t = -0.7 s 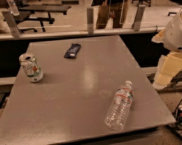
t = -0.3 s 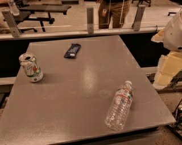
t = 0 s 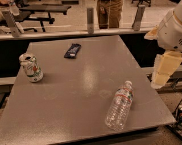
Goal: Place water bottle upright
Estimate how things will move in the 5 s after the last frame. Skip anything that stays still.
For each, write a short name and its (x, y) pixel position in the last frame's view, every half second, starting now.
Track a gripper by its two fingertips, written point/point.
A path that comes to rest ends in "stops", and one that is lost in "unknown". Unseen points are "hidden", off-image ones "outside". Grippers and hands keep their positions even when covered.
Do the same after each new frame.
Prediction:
clear plastic water bottle: (120, 106) (120, 106) (120, 106) (120, 106) (120, 106) (120, 106) (119, 106) (117, 96) (112, 79) (109, 66) (108, 62)
robot gripper with yellow fingers: (144, 38)/(153, 87) (124, 46)/(149, 95) (112, 57)/(149, 102) (105, 71)/(150, 107) (102, 81)/(147, 109) (105, 88)/(141, 109) (112, 96)/(132, 107) (110, 86)/(128, 97) (105, 70)/(122, 79) (101, 58)/(119, 65) (100, 54)/(117, 61)

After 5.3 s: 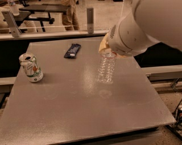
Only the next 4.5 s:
clear plastic water bottle: (107, 59) (107, 53) (107, 48) (107, 45) (108, 46) (108, 47) (108, 50) (108, 51) stops
robot gripper with yellow fingers: (99, 52)/(116, 57) (99, 48)/(113, 50) (100, 44)/(109, 43) (100, 42)/(107, 39) (101, 44)/(108, 40) (102, 47)/(109, 42) (102, 52)/(112, 44) (102, 54)/(114, 45) stops

